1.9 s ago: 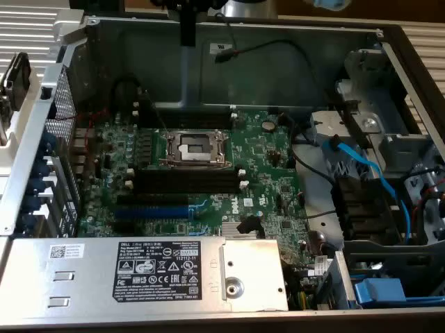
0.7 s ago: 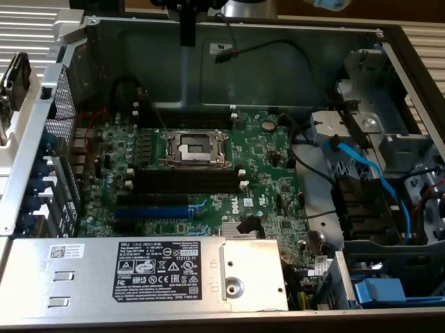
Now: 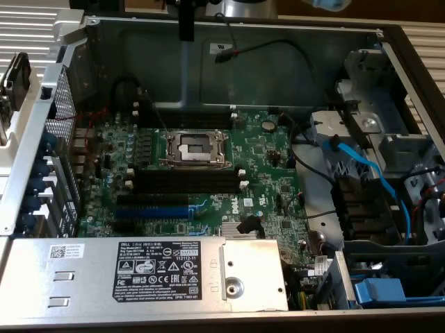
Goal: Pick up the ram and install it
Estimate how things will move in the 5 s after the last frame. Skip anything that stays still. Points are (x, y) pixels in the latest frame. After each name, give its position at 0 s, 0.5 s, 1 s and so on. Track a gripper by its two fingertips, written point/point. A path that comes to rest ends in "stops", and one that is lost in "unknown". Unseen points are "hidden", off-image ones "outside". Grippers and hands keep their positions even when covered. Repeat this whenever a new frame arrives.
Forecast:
gripper: (186, 35)/(185, 35) (176, 28)/(175, 28) (155, 26)/(155, 26) (134, 25)/(134, 25) (105, 24)/(105, 24) (83, 23)/(83, 23) (60, 22)/(60, 22) (43, 20)/(43, 20) (32, 17)/(31, 17) (19, 17)/(18, 17) (6, 20)/(6, 20)

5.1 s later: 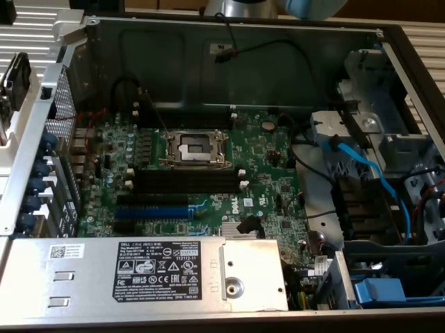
gripper: (1, 20)/(1, 20) outside outside outside outside outside outside outside outside outside outside

